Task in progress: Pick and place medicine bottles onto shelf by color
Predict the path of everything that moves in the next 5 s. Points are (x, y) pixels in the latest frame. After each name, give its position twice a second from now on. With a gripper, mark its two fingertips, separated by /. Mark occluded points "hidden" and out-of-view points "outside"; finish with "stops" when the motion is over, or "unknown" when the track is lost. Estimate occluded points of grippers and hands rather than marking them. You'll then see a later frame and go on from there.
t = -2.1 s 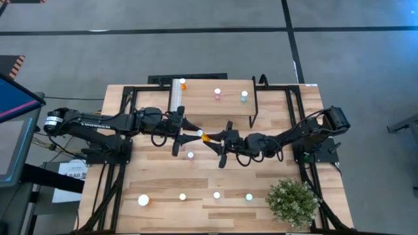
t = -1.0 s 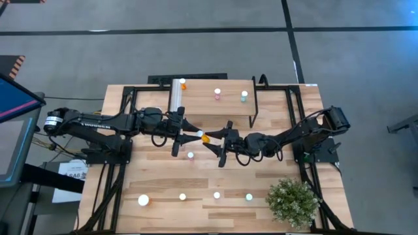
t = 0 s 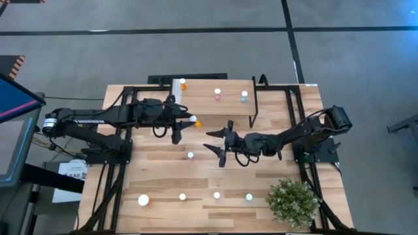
small orange bottle: (195, 121) (187, 106) (180, 91) (183, 97) stops
robot's left gripper: (194, 117)/(195, 122) (184, 99)/(187, 104) (178, 88)/(181, 91) (181, 93)/(184, 96) (181, 93)/(184, 96) (180, 93)/(184, 98) (178, 91)/(182, 97) (170, 90)/(176, 97) (159, 94)/(165, 100) (150, 100)/(157, 105) (145, 105)/(154, 110)

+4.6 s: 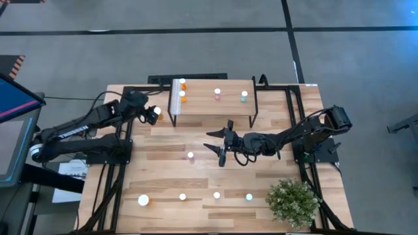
large orange bottle: (157, 114) (157, 114) (157, 114) (157, 114) (157, 114) (157, 114) (157, 113) (157, 111) (155, 108) (153, 99) (155, 93)
robot's left gripper: (148, 101)/(155, 106) (145, 105)/(155, 111) (151, 110)/(160, 116) (151, 108)/(161, 114) (152, 107)/(162, 113) (154, 110)/(162, 115) (155, 110)/(161, 114) (155, 110)/(161, 114) (152, 105)/(158, 109) (146, 94)/(153, 98) (151, 89)/(158, 94)

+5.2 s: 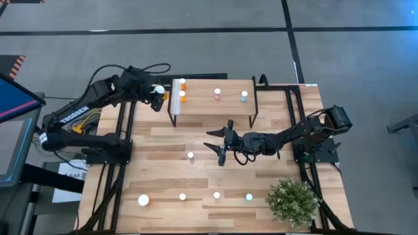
large orange bottle: (161, 93) (177, 97) (188, 105) (191, 104) stops
robot's left gripper: (157, 89)/(163, 94) (174, 93)/(179, 99) (186, 101)/(190, 109) (188, 97)/(192, 104) (190, 97)/(194, 104) (191, 96)/(195, 103) (191, 96)/(195, 103) (190, 95)/(196, 103) (188, 95)/(191, 105) (174, 113)/(173, 124) (169, 119)/(167, 126)
robot's right gripper: (203, 143)/(207, 133) (206, 140)/(210, 130) (216, 140)/(220, 129) (220, 138)/(225, 128) stops

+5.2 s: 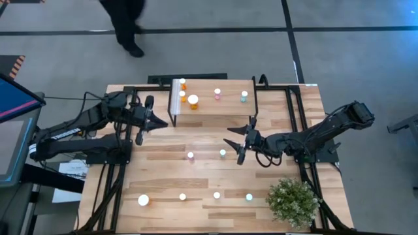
small pink bottle: (191, 157) (191, 157) (191, 157) (191, 157) (191, 157) (191, 157) (191, 157) (191, 157) (191, 156) (193, 137) (189, 115)
robot's left gripper: (168, 124)/(168, 125) (168, 124)/(168, 124) (165, 124)/(165, 126) (170, 136)/(171, 145) (184, 148)/(185, 159) (191, 152)/(192, 162) (191, 153)/(191, 160) (191, 154)/(191, 158) (192, 152)/(193, 156) (196, 135)/(196, 140) (187, 107)/(187, 111)

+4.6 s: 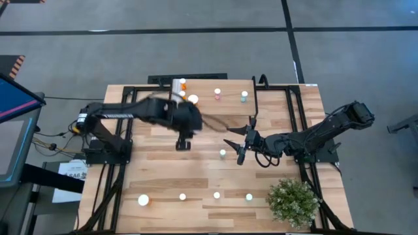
small pink bottle: (193, 132) (188, 111) (185, 103) (182, 104) (180, 105) stops
robot's left gripper: (195, 128)/(195, 132) (186, 104)/(186, 109) (183, 102)/(183, 106) (180, 102)/(180, 106) (179, 105)/(180, 109) (176, 102)/(177, 106) (177, 103)/(178, 106) (176, 100)/(178, 107) (170, 95)/(172, 103) (167, 108)/(167, 116) (170, 125)/(169, 134)
robot's right gripper: (223, 139)/(228, 129) (223, 139)/(227, 129) (224, 140)/(228, 130) (224, 143)/(228, 132) (224, 140)/(228, 129) (224, 140)/(228, 129) (224, 140)/(228, 129) (223, 140)/(228, 129) (224, 140)/(228, 129) (224, 140)/(228, 130) (225, 149)/(229, 139)

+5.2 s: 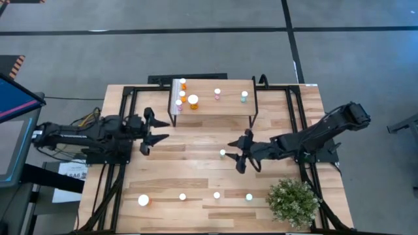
small green bottle: (223, 154) (223, 154) (223, 154) (222, 154) (222, 153) (219, 147) (227, 123) (235, 97) (242, 82) (248, 83) (243, 85)
robot's right gripper: (225, 154)/(228, 144) (220, 159)/(224, 150) (220, 156)/(223, 147) (221, 156)/(224, 150) (221, 155)/(223, 151) (217, 151)/(219, 146) (226, 124)/(229, 120) (234, 97)/(237, 94) (240, 82)/(244, 79) (246, 83)/(250, 80) (240, 87)/(244, 84)

